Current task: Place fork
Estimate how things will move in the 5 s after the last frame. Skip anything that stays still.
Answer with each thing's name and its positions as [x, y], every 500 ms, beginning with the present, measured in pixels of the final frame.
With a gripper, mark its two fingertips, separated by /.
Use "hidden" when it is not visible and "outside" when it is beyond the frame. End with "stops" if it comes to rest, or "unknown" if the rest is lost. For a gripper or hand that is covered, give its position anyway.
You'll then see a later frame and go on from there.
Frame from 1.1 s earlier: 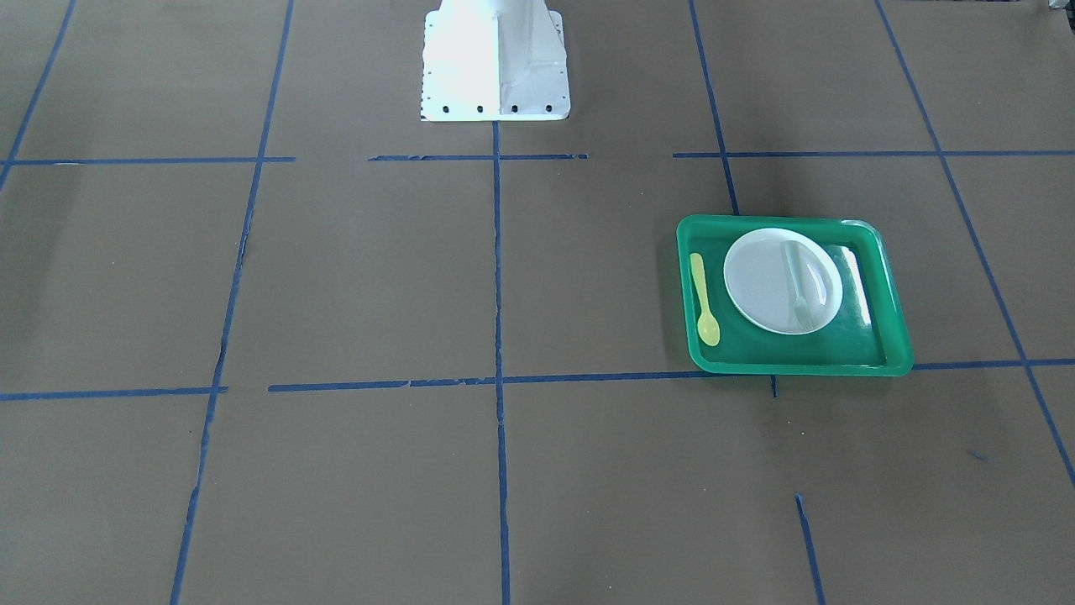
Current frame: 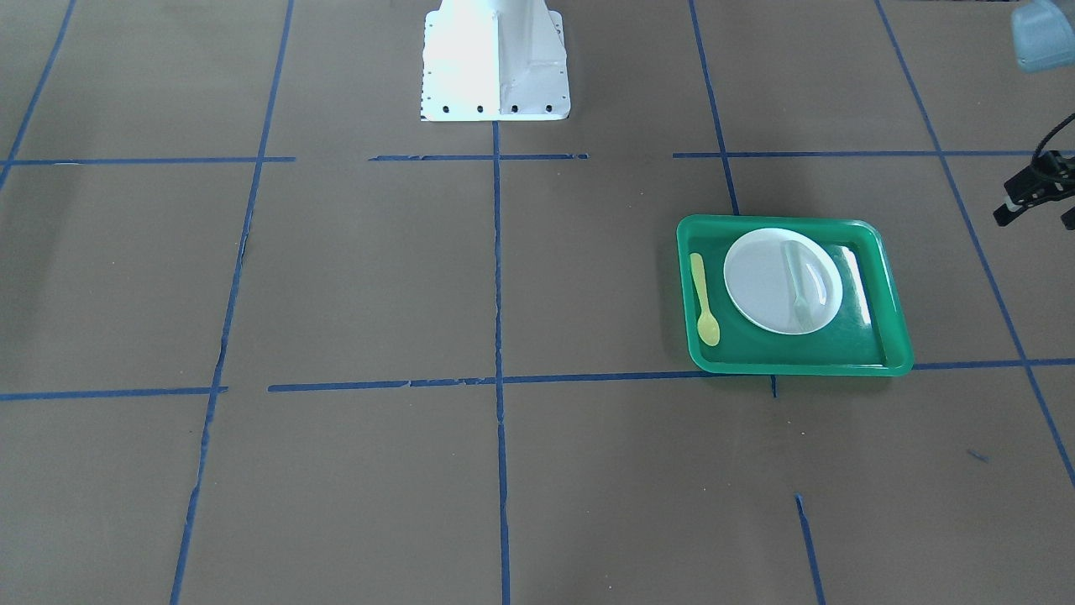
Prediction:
pale translucent plastic fork: [798, 281] [798, 281] [798, 281] [798, 281] [798, 281] [798, 281] [798, 281] [798, 281] [798, 280] [798, 278] [833, 282]
robot's left gripper: [1064, 226]/[1003, 221] [951, 238]/[893, 228] [874, 272]/[815, 263] [850, 287]/[793, 279] [830, 291]/[775, 287] [824, 291]/[774, 289] [819, 294]/[776, 292] [813, 294]/[777, 293] [797, 294]/[788, 294] [794, 288]/[786, 287] [824, 284]/[815, 283]

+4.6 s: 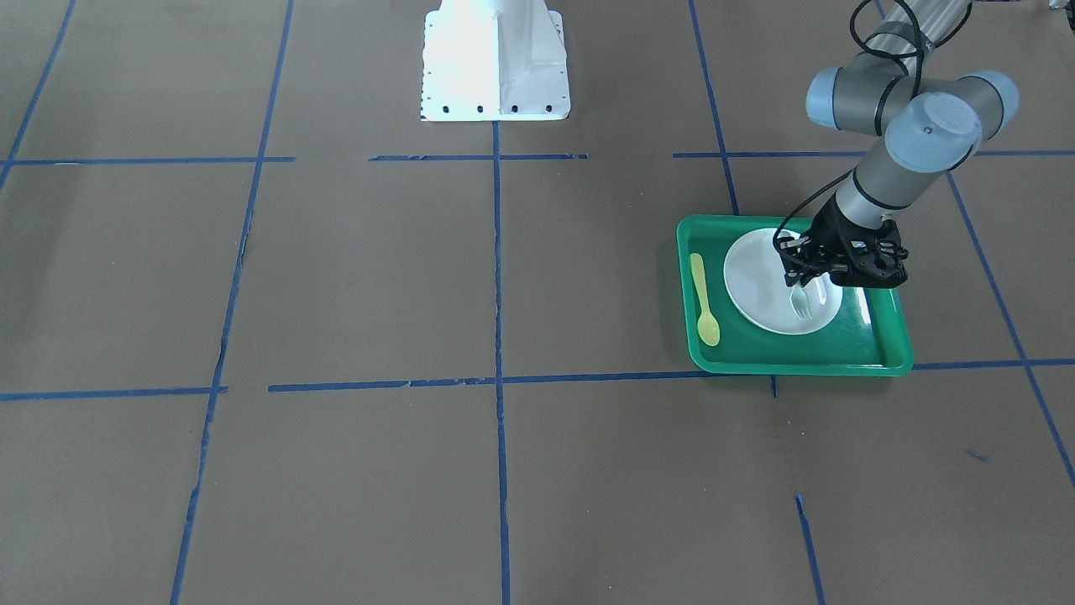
pale translucent plastic fork: [798, 277] [841, 283] [858, 287] stops
robot's left gripper: [795, 285]/[787, 284] [835, 286]/[827, 285] [866, 292]/[857, 291] [867, 295]/[858, 294] [884, 289]/[842, 284] [968, 293]/[906, 279] outside/[1032, 270] outside outside outside outside

